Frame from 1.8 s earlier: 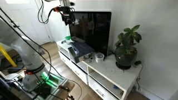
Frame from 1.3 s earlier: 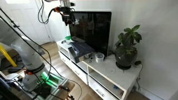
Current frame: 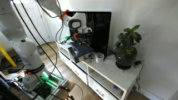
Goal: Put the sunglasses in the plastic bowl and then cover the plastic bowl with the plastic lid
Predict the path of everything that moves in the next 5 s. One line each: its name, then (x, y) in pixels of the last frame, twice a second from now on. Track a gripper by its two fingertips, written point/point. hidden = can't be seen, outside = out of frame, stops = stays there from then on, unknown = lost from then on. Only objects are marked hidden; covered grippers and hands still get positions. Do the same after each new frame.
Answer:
gripper: (88, 48)/(82, 46) (92, 56)/(85, 55) (92, 59)/(85, 57) (92, 59)/(86, 58) (91, 58)/(85, 57) (92, 60)/(86, 59) (91, 61)/(86, 61) (92, 60)/(86, 60) (92, 60)/(88, 60) (90, 60)/(89, 60) (89, 59)/(88, 59)

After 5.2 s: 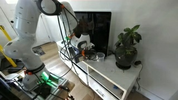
sunglasses: (90, 58) (90, 56) (93, 54) (98, 53) (98, 54) (99, 55) (100, 56) stops
gripper: (89, 59)/(88, 59) (90, 56)/(89, 56) (93, 56)/(93, 56) (98, 52)/(97, 53) (99, 52)/(98, 53) (101, 52)/(101, 52) (101, 50)/(100, 53) (101, 48)/(98, 54) (107, 55)/(101, 60) (110, 63)/(101, 67) (109, 62)/(101, 67)

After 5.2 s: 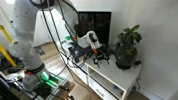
clear plastic lid: (110, 70) (110, 70) (110, 70) (110, 70) (110, 70) (110, 70) (109, 70) (107, 70) (106, 69) (103, 64) (100, 56)
gripper: (109, 64)/(100, 67) (111, 71)/(102, 71) (112, 73)/(104, 72) (111, 75)/(104, 72) (112, 77)/(106, 72) (112, 75)/(109, 72) (111, 74)/(110, 73) (110, 72)/(110, 72) (111, 72)/(111, 71) (108, 65)/(108, 65) (105, 57)/(105, 57)

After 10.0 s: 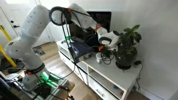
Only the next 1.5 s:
gripper: (104, 58)/(103, 57) (105, 59)/(102, 55) (106, 55)/(100, 50) (106, 50)/(100, 45)

